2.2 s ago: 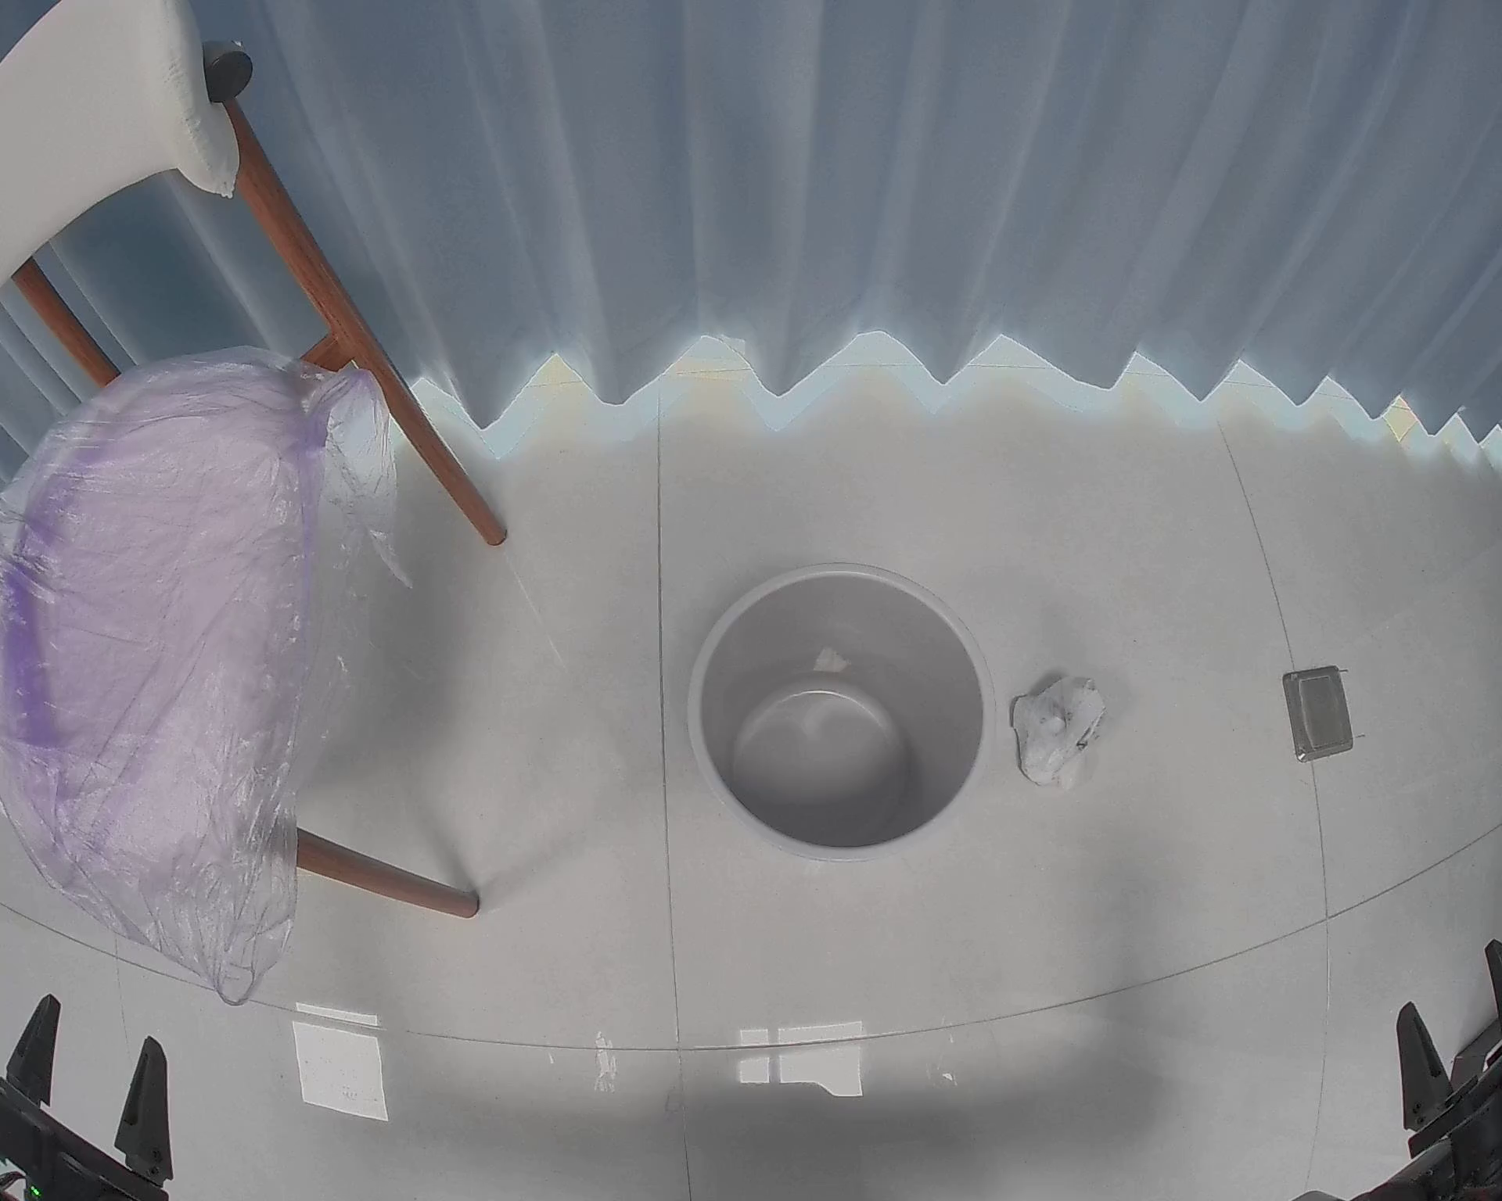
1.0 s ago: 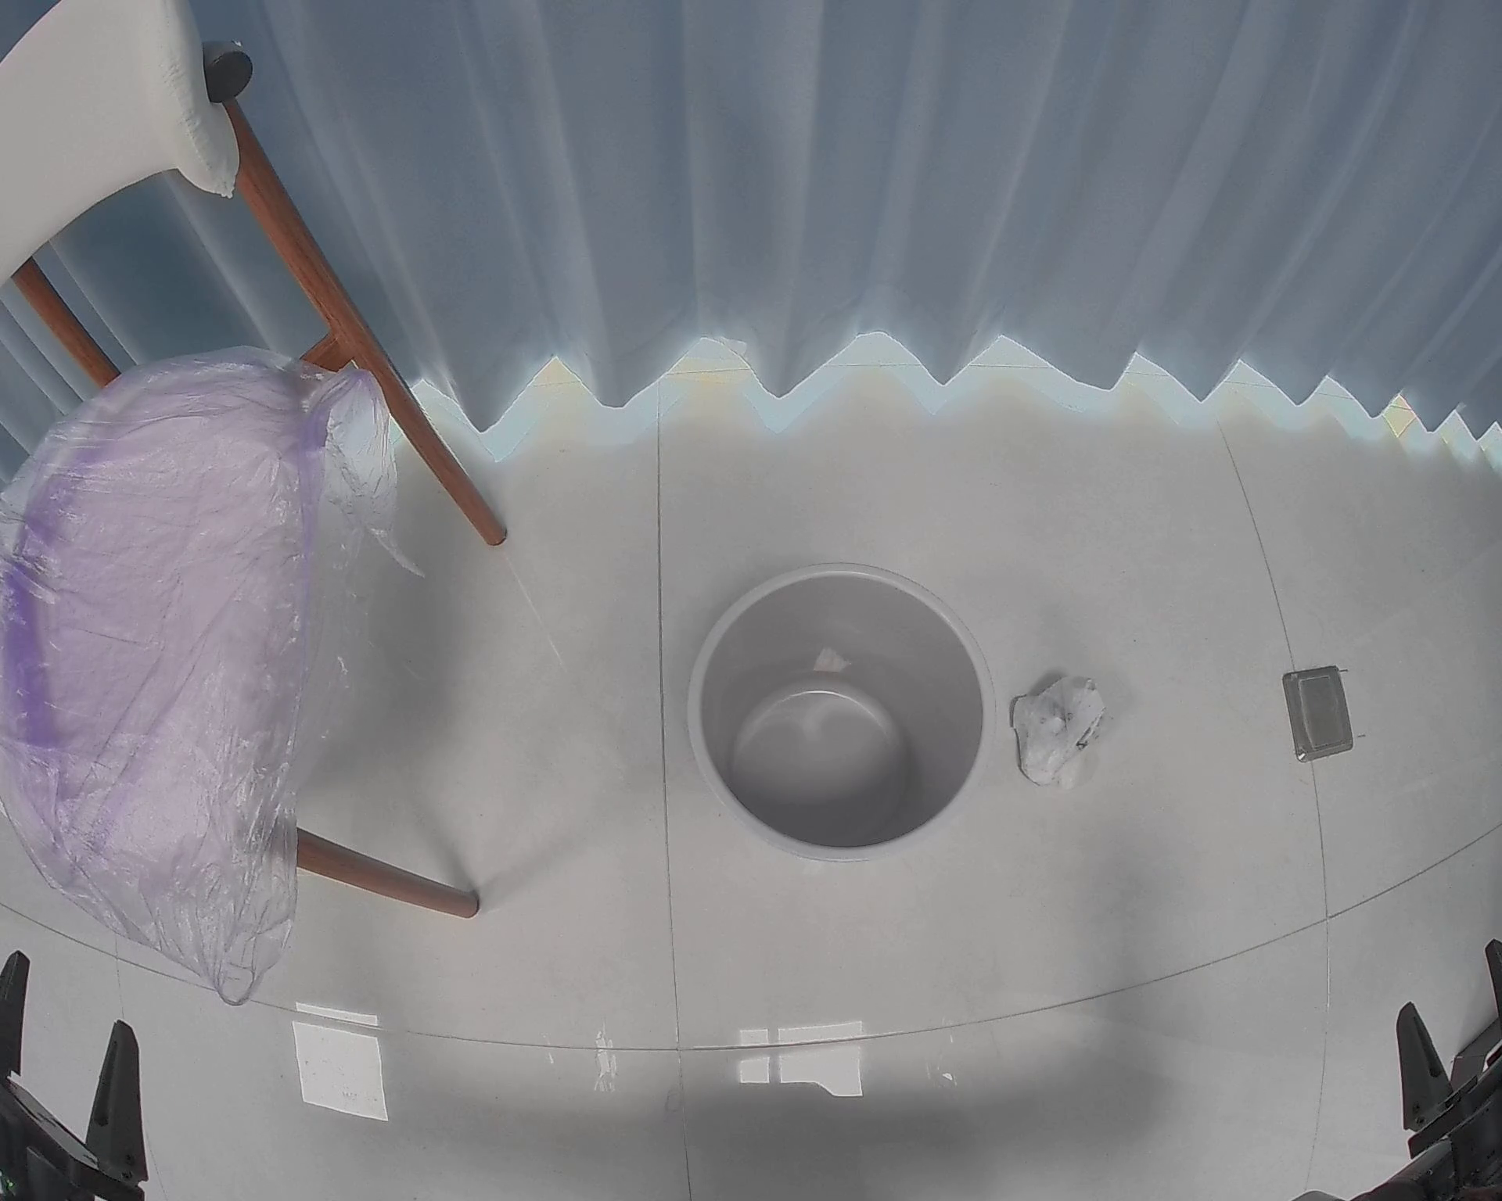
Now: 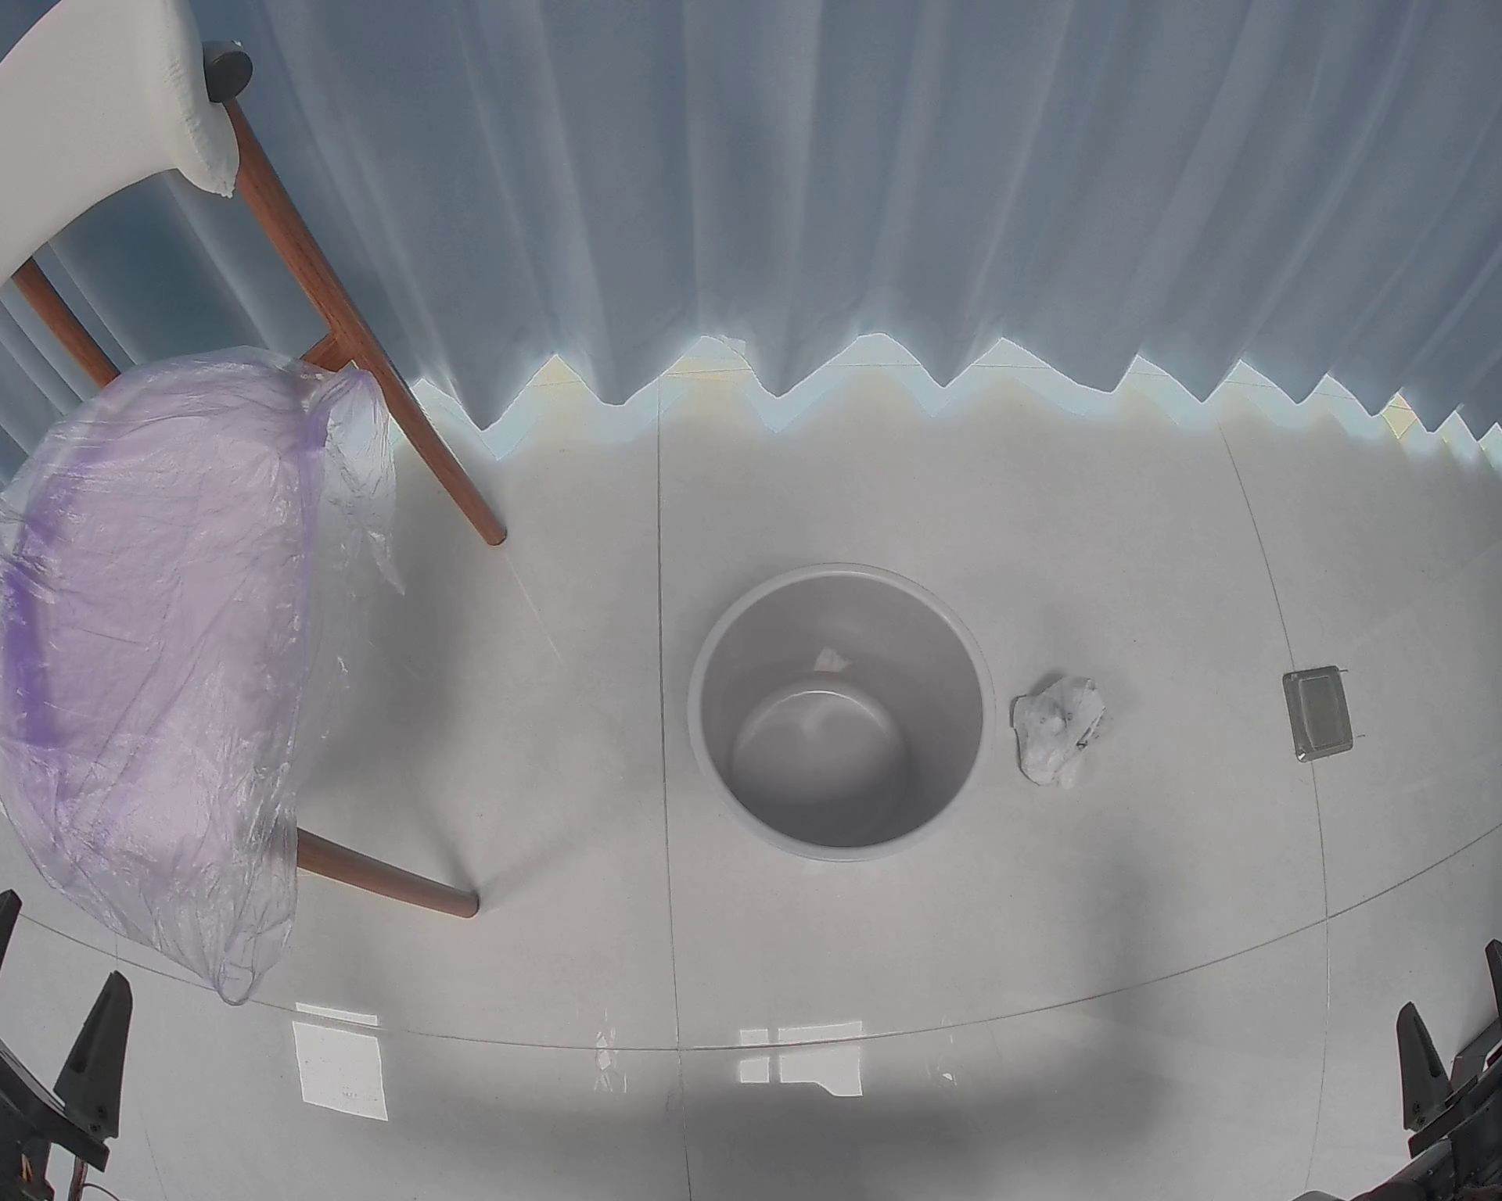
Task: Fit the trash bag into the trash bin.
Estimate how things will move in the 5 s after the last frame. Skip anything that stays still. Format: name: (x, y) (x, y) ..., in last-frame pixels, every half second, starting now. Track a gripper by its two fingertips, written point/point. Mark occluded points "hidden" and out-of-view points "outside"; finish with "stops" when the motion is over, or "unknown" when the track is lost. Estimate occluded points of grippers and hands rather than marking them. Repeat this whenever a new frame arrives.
robot's left gripper: (15, 898)/(118, 981) (30, 847)/(138, 925) (42, 789)/(154, 873) (67, 754)/(181, 847) (115, 713)/(232, 824) (203, 729)/(322, 864) (292, 701)/(411, 848) (326, 671)/(446, 804) (304, 623)/(431, 734) (282, 597)/(410, 696) (269, 580)/(391, 681)

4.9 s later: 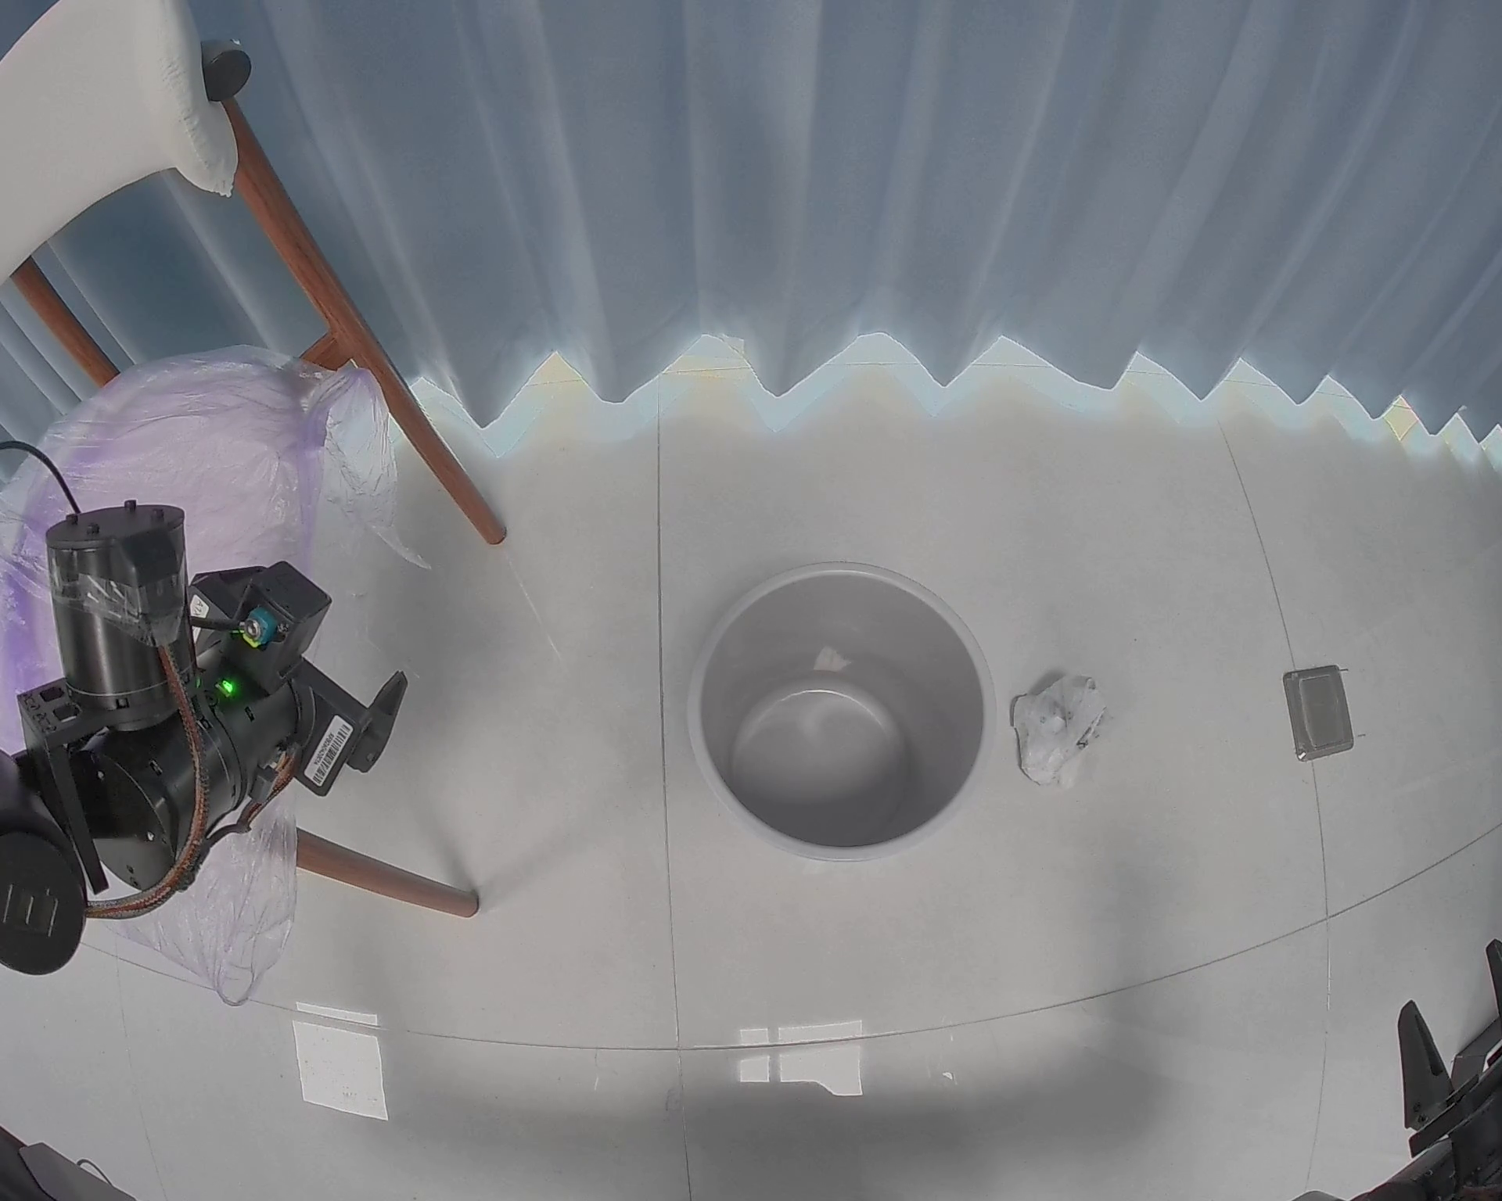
translucent purple trash bag: (178, 645) (178, 645) (179, 645) (180, 645) (179, 645) (177, 645) (172, 648) (175, 652) (183, 655) (197, 662) (230, 676)
robot's left gripper: (271, 580)/(395, 679) (262, 580)/(371, 690) (272, 591)/(376, 705) (290, 620)/(326, 659) (325, 635)/(330, 640) (281, 613)/(288, 618) (271, 648)/(277, 651) (279, 685)/(284, 687) (281, 655)/(286, 655) (316, 666)/(320, 666) (351, 679)/(353, 679)

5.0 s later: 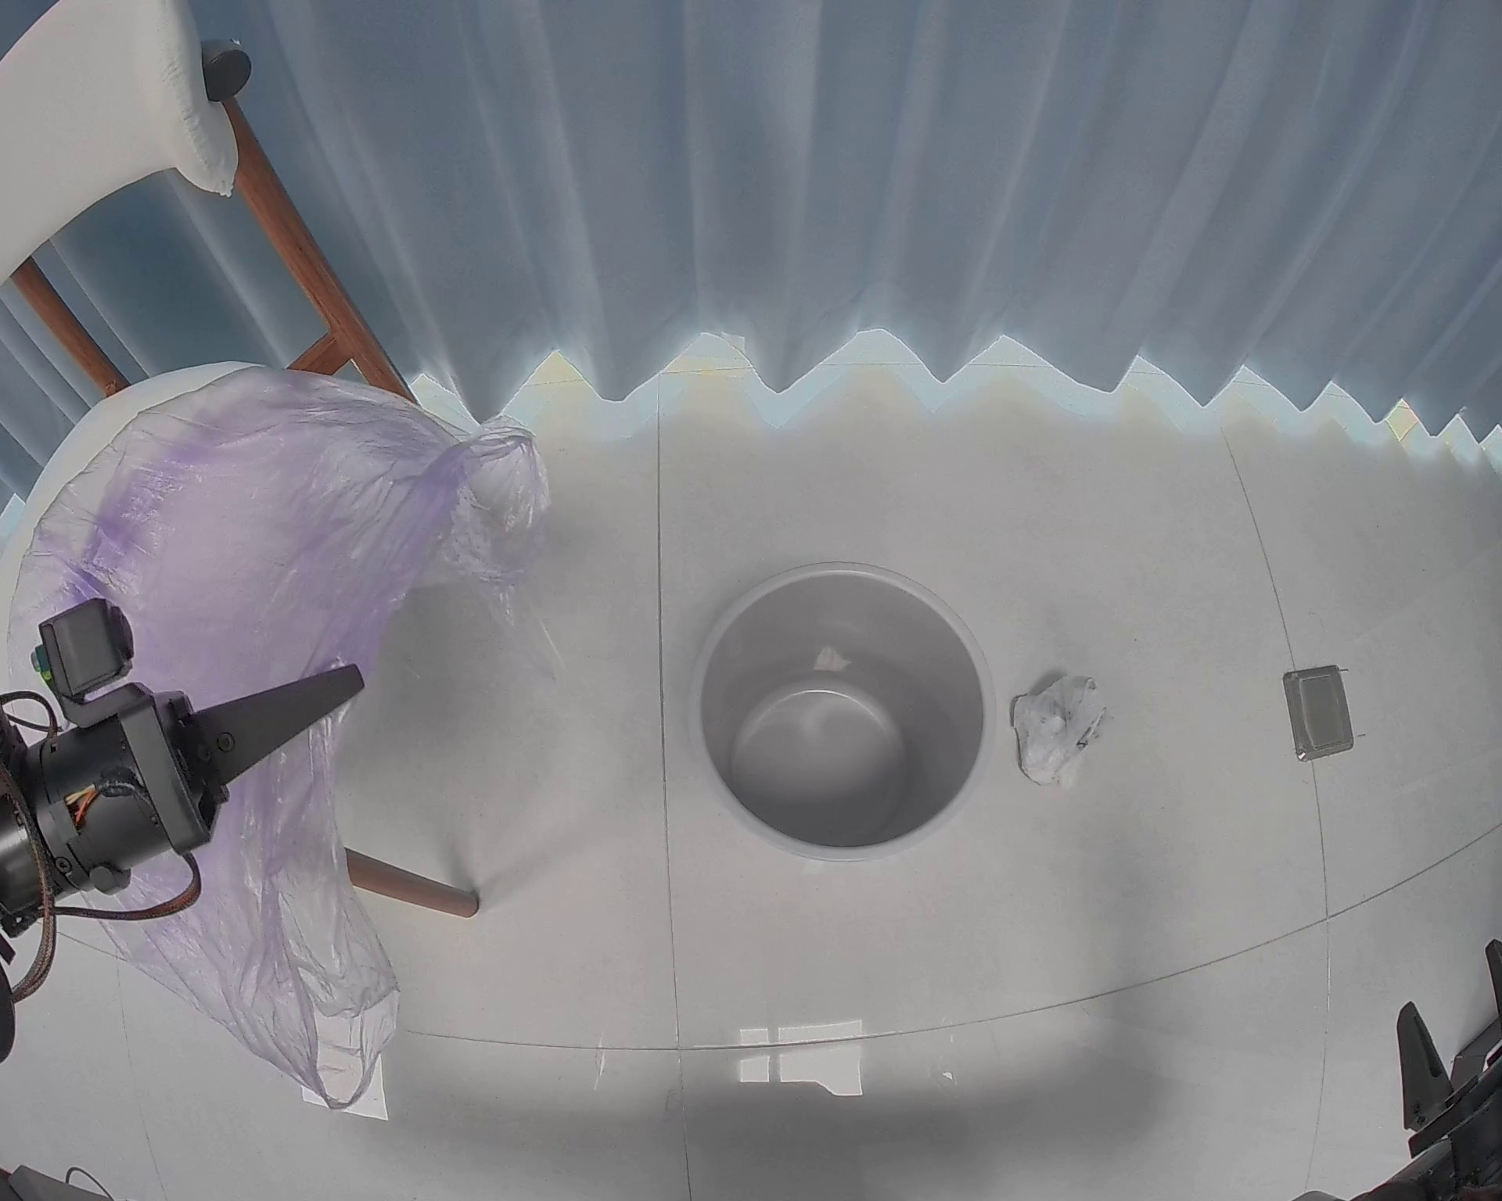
translucent purple trash bag: (230, 676) (305, 708) (383, 724) (464, 738) (556, 748) (664, 739) (790, 695) (817, 714) (797, 740) (774, 722) (780, 699)
robot's left gripper: (351, 679)/(353, 679) (423, 757)/(423, 760) (526, 752)/(526, 756) (638, 724)/(639, 728) (747, 658)/(749, 661) (822, 560)/(825, 562) (837, 552)/(840, 553) (802, 591)/(805, 592) (738, 581)/(740, 582) (759, 562)/(763, 563) (869, 488)/(874, 487)

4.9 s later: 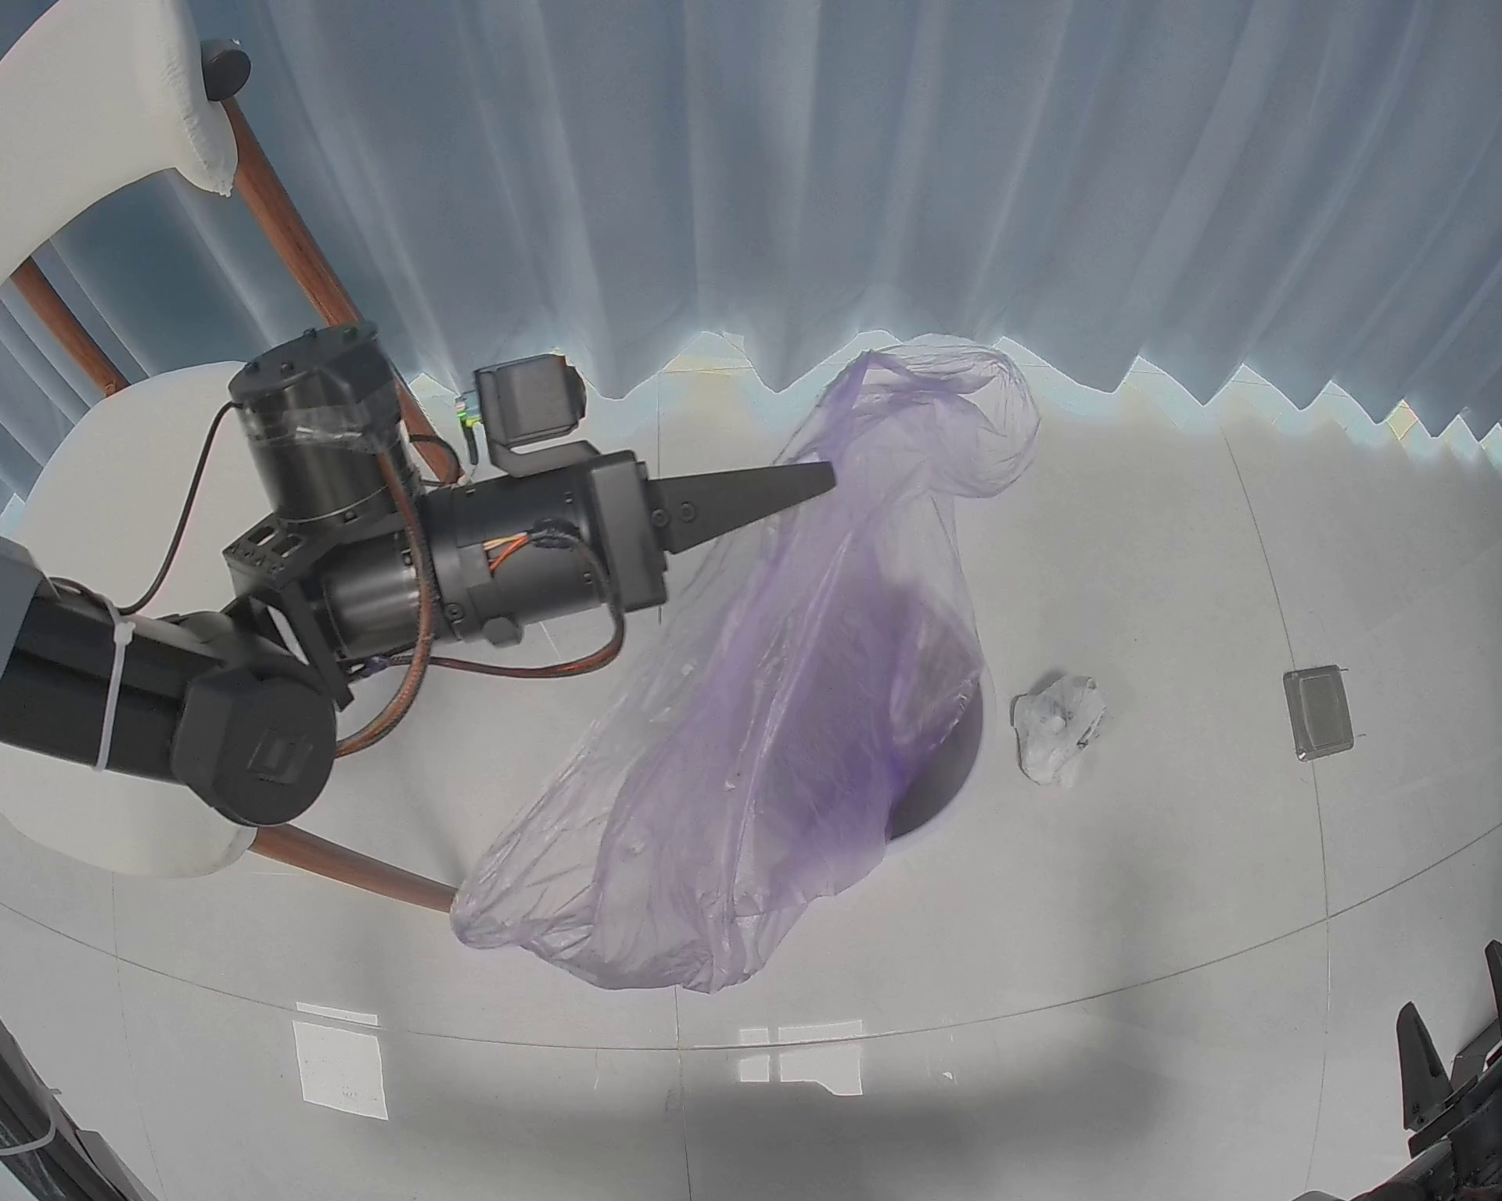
translucent purple trash bag: (774, 699) (805, 697) (835, 695) (849, 696) (851, 698) (854, 701) (850, 706) (844, 712) (838, 718) (823, 712) (825, 678)
robot's left gripper: (825, 473)/(829, 473) (900, 522)/(904, 524) (896, 515)/(902, 517) (878, 501)/(885, 502) (871, 484)/(877, 486) (870, 484)/(877, 485) (872, 493)/(879, 495) (873, 499)/(879, 501) (873, 506)/(880, 508) (876, 516)/(882, 518) (877, 521)/(883, 523)
robot's right gripper: (1410, 1010)/(1489, 954) (1408, 1012)/(1487, 955) (1437, 982)/outside (1379, 951)/(1422, 926) (1236, 981)/(1281, 970) (1105, 1045)/(1162, 1019) (957, 1050)/(1029, 1020) (835, 1056)/(844, 1055) (741, 1059)/(746, 1059) (683, 981)/(687, 982) (706, 838)/(710, 840)

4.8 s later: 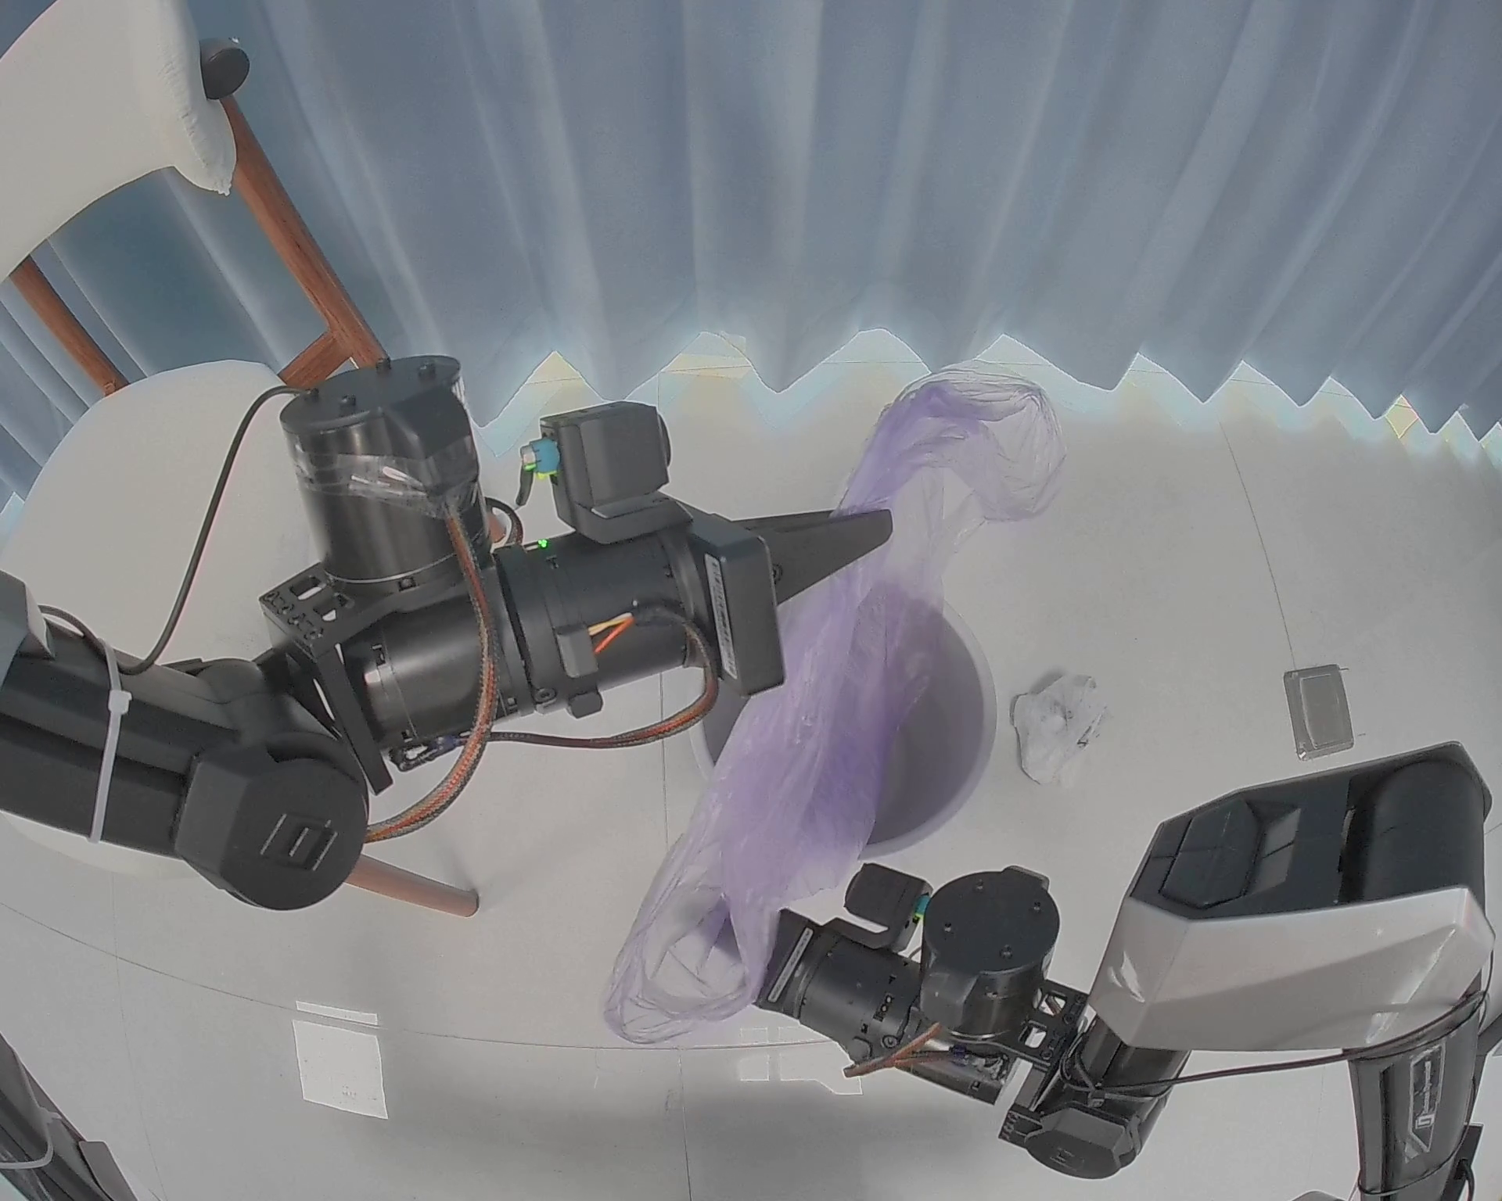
translucent purple trash bag: (819, 704) (833, 640) (845, 619) (830, 650) (822, 681) (820, 715) (828, 745) (834, 769) (827, 778) stops
robot's left gripper: (877, 519)/(883, 521) (878, 520)/(884, 522) (881, 531)/(887, 533) (875, 553)/(882, 556) (867, 584)/(874, 587) (864, 592)/(871, 595) (906, 613)/(913, 615) (909, 676)/(916, 680) (906, 673)/(912, 677) (905, 671)/(912, 675) (905, 689)/(912, 692)
robot's right gripper: (687, 915)/(691, 917) (758, 740)/(761, 743) (783, 643)/(787, 646) (783, 738)/(788, 741) (795, 929)/(800, 932) (951, 877)/(956, 880) (1047, 763)/(1052, 764) (982, 673)/(987, 672) (917, 660)/(921, 657) (897, 712)/(901, 708) (844, 875)/(847, 869)

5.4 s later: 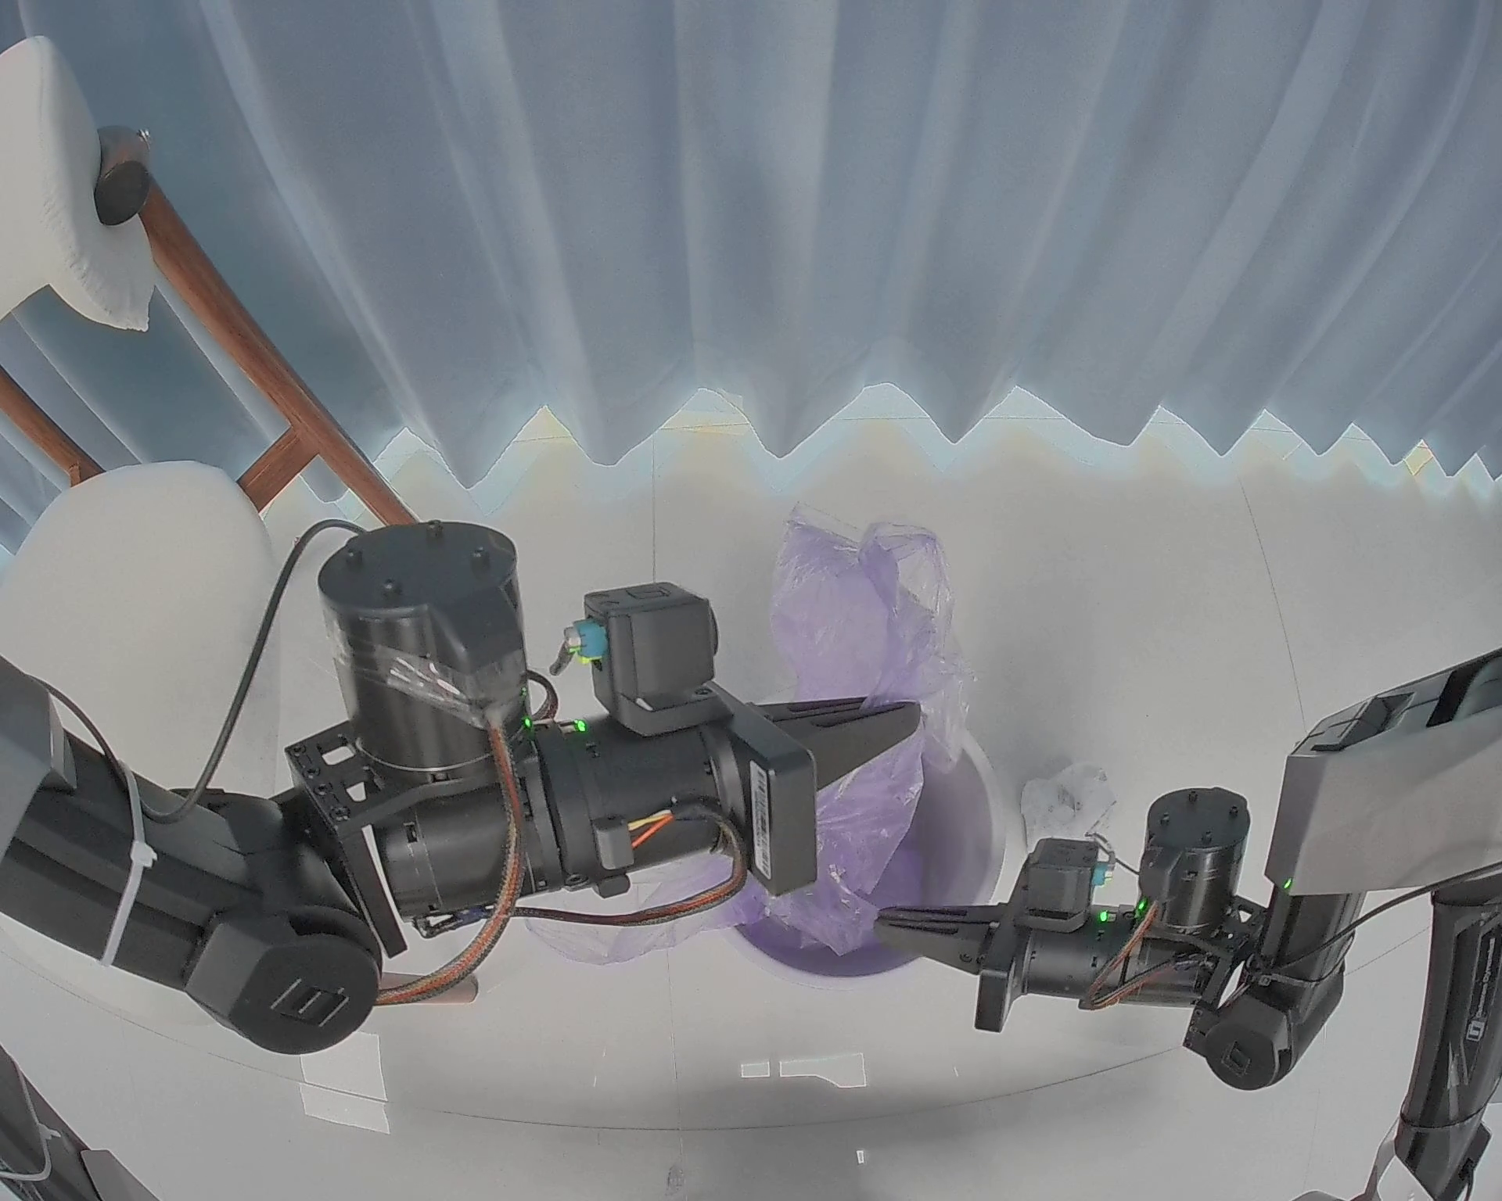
translucent purple trash bag: (807, 760) (796, 805) (911, 822) (942, 838) (944, 842) (942, 837) (940, 830) (938, 821) (940, 820) (942, 833) (936, 844)
robot's left gripper: (906, 708)/(913, 711) (895, 788)/(902, 792) (970, 1000)/(976, 1006) (950, 1028)/(956, 1034) (942, 1016)/(947, 1022) (943, 1010)/(949, 1016) (939, 1013)/(945, 1019) (936, 1014)/(942, 1020) (936, 1016)/(942, 1022) (926, 1020)/(933, 1027) (830, 975)/(952, 1090)
robot's right gripper: (884, 932)/(887, 927) (1022, 862)/(1026, 861) (1105, 802)/(1107, 803) (1102, 831)/(1147, 841) (1098, 866)/(1153, 879) (1076, 797)/(1137, 812) (1053, 761)/(1116, 782) (1017, 699)/(1080, 723) (1053, 680)/(1060, 684) (1077, 699)/(1081, 700) (1090, 703)/(1093, 705)

